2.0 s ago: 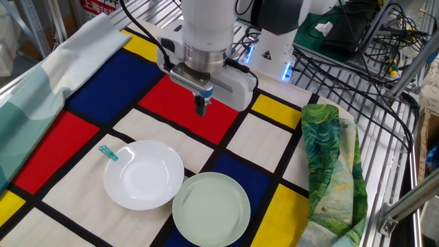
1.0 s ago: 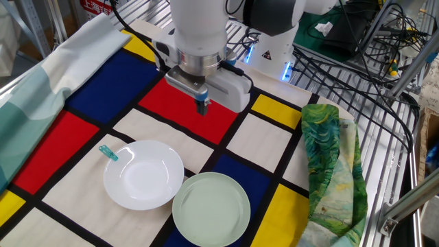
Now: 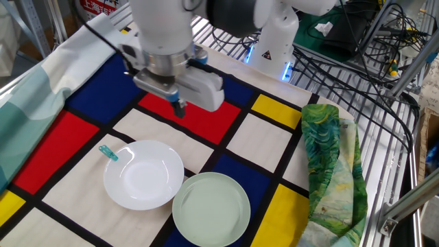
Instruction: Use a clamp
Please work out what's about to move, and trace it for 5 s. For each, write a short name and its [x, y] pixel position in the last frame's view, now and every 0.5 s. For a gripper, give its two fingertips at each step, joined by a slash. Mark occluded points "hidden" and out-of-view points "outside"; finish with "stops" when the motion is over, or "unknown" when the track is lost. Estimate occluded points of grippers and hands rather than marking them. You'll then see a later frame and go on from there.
gripper: [182, 115]/[182, 115] [173, 116]/[173, 116] [173, 116]/[173, 116] [173, 117]/[173, 117] [174, 117]/[174, 117] [173, 116]/[173, 116] [163, 113]/[163, 113] [149, 111]/[149, 111] [130, 109]/[130, 109] [123, 114]/[123, 114] [123, 114]/[123, 114]

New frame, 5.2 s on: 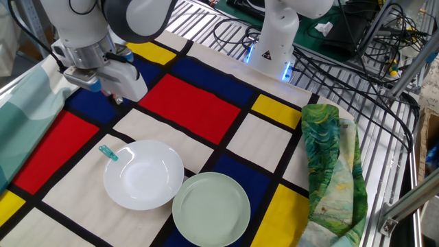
gripper: [123, 114]/[123, 114] [123, 114]/[123, 114] [122, 114]/[122, 114] [109, 115]/[109, 115] [107, 122]/[107, 122] [106, 126]/[106, 126] [103, 131]/[103, 131] stops

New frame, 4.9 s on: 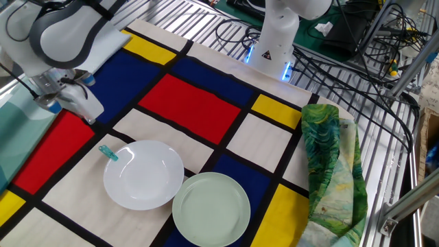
gripper: [101, 135]/[101, 135] [102, 136]/[102, 136] [103, 140]/[103, 140] [104, 141]/[104, 141] [104, 141]/[104, 141] [104, 141]/[104, 141] [100, 141]/[115, 145] [105, 144]/[119, 148] [101, 148]/[116, 152] stops

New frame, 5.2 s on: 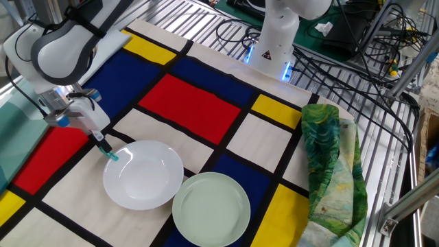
teal plastic clip: [109, 153] [109, 153] [109, 151] [109, 148] [111, 142] [124, 138] [136, 132] [142, 129] [143, 130] stops
gripper: [101, 150]/[117, 153] [101, 150]/[117, 153] [109, 151]/[110, 151] [109, 144]/[110, 144] [110, 139]/[111, 139] [122, 134]/[124, 135] [137, 126]/[139, 127] [142, 126]/[144, 128] stops

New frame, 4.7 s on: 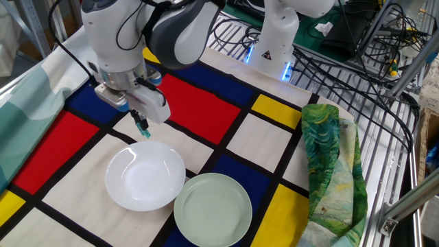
teal plastic clip: [143, 130] [147, 131] [162, 136] [179, 141] [197, 150] [213, 160] [213, 159] [213, 159] [215, 160] [230, 169] [248, 181]
gripper: [142, 126]/[144, 127] [143, 126]/[145, 127] [156, 131]/[158, 132] [177, 138]/[179, 139] [196, 146]/[198, 147] [209, 153]/[211, 155] [212, 155]/[214, 157] [212, 155]/[214, 156] [211, 155]/[214, 156] [226, 162]/[228, 164] [245, 175]/[247, 177]

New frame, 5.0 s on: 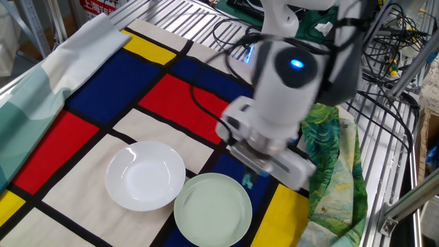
teal plastic clip: [248, 181] [263, 195] [261, 198] [262, 198] [262, 198] [267, 202] [266, 211] [265, 215] [261, 219] [258, 220] [255, 221]
gripper: [245, 175]/[247, 177] [262, 190]/[264, 192] [262, 195]/[264, 197] [263, 195]/[265, 197] [262, 195]/[265, 197] [266, 198]/[268, 200] [269, 207]/[271, 209] [268, 210]/[270, 212] [265, 216]/[266, 218] [261, 216]/[263, 219] [257, 218]/[259, 220]

